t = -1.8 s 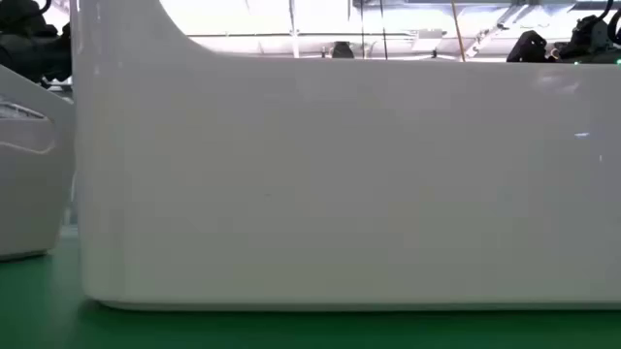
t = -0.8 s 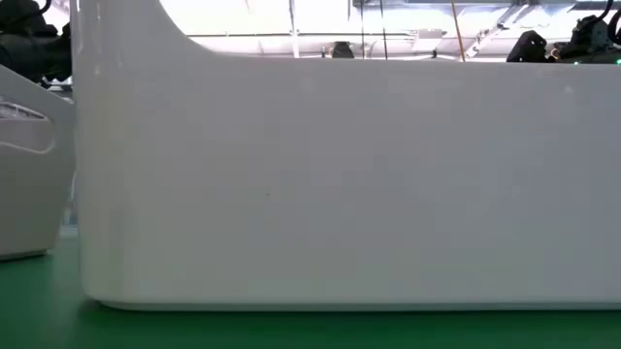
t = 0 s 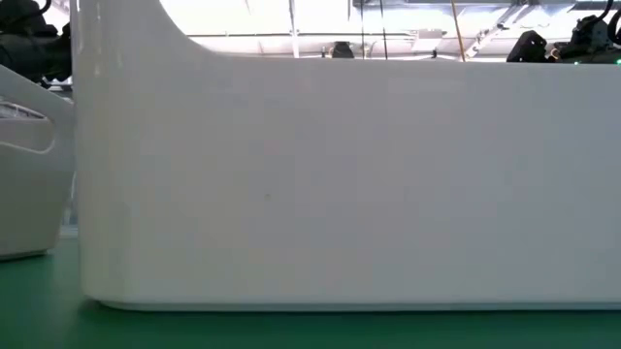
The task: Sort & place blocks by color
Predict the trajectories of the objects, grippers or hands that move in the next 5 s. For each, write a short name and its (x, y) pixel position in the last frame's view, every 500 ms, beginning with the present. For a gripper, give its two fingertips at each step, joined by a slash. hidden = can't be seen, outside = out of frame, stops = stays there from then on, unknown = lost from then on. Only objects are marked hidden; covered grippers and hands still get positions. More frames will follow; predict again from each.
left gripper: (150, 87)/(165, 68) (150, 87)/(165, 68) (150, 87)/(165, 68) (150, 87)/(165, 68) (150, 87)/(165, 68) (150, 87)/(165, 68) (149, 87)/(165, 67) (143, 86)/(164, 64) (137, 87)/(168, 63) (130, 115)/(173, 96) (126, 149)/(177, 137)

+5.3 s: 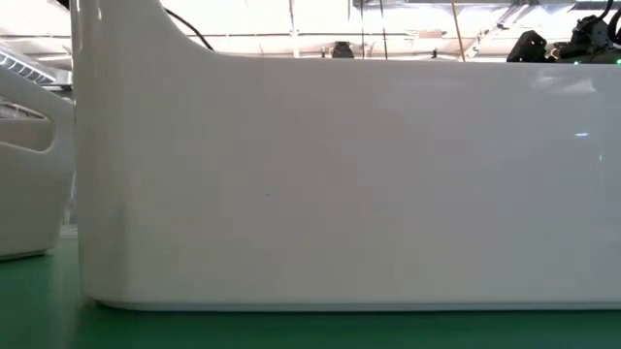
beige block: hidden hidden hidden hidden hidden (261, 52) (263, 32) (229, 31) hidden hidden hidden
left gripper: (126, 170)/(180, 160) (126, 194)/(175, 189) (138, 198)/(167, 193) (145, 187)/(169, 182) (188, 134)/(209, 121) (243, 67)/(258, 55) (257, 39)/(272, 18) (192, 50)/(223, 40) (102, 147)/(127, 143) (84, 169)/(118, 168) (105, 141)/(157, 134)

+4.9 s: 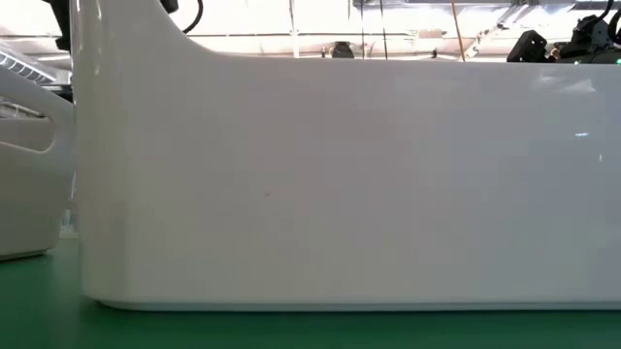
left gripper: (92, 145)/(146, 141) (155, 121)/(204, 107) (220, 125)/(264, 111) (259, 149)/(302, 134) (281, 174)/(325, 160) (296, 194)/(335, 184) (296, 194)/(335, 184) (296, 189)/(335, 179) (296, 194)/(335, 184) (306, 199)/(340, 189) (295, 172)/(331, 160)

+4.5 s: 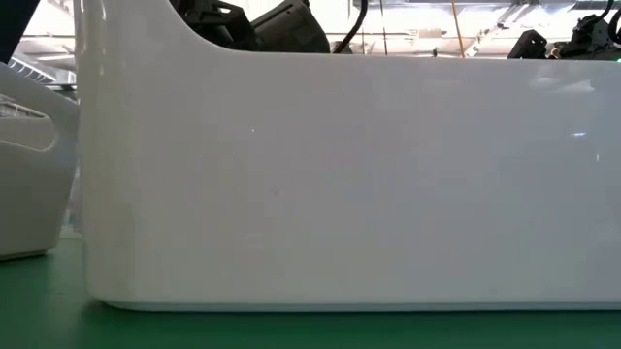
left gripper: (306, 199)/(340, 189) (295, 172)/(331, 160) (284, 146)/(322, 132) (246, 47)/(279, 47) (224, 0)/(237, 3) outside outside outside outside outside (239, 16)/(250, 9)
right gripper: (505, 97)/(519, 102) (505, 97)/(519, 102) (505, 97)/(519, 102) (505, 97)/(519, 102) (505, 97)/(519, 102) (505, 97)/(519, 102) (505, 97)/(519, 102) (505, 97)/(519, 102) (505, 97)/(519, 102) (505, 97)/(519, 102) (511, 80)/(521, 93)

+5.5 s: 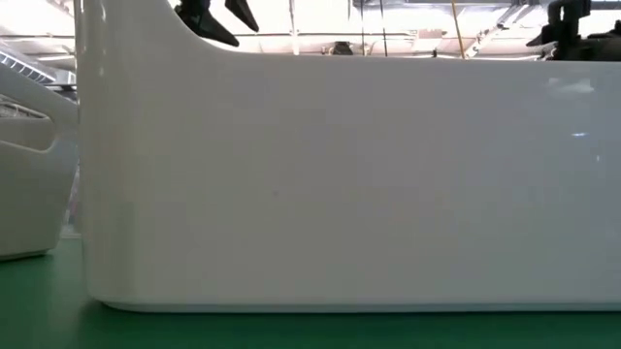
beige block: hidden hidden hidden hidden hidden hidden hidden hidden (360, 19) (348, 9) (343, 2)
left gripper: (239, 46)/(258, 31) (241, 47)/(260, 34) (244, 47)/(263, 33) (246, 47)/(264, 32) (246, 47)/(264, 31) (246, 47)/(264, 31) (249, 46)/(266, 30) (266, 40)/(281, 22) (311, 22)/(310, 4) (332, 4)/(331, 0) (339, 0)/(340, 0)
right gripper: (526, 45)/(524, 78) (519, 47)/(519, 81) (483, 57)/(491, 91) (446, 107)/(471, 131) (432, 170)/(466, 179) (432, 199)/(466, 204) (430, 189)/(453, 196) (395, 114)/(414, 130) (359, 29)/(371, 52) (342, 3)/(353, 24) (340, 0)/(347, 14)

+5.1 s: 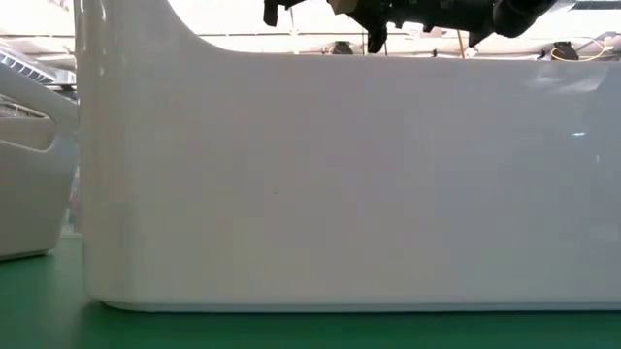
left gripper: (340, 0)/(342, 0) (256, 37)/(268, 35) (172, 75)/(194, 70) (118, 128)/(143, 124) (88, 163)/(114, 162) (75, 170)/(119, 170) (100, 108)/(152, 100) (175, 47)/(217, 36) (224, 41)/(248, 7) (260, 44)/(279, 21) (310, 59)/(332, 50)
right gripper: (340, 0)/(346, 13) (366, 42)/(381, 62) (393, 84)/(415, 111) (427, 131)/(459, 150) (435, 163)/(473, 175) (441, 174)/(479, 183) (461, 190)/(500, 196) (485, 204)/(514, 208) (485, 204)/(509, 208) (432, 155)/(451, 170) (378, 55)/(383, 80)

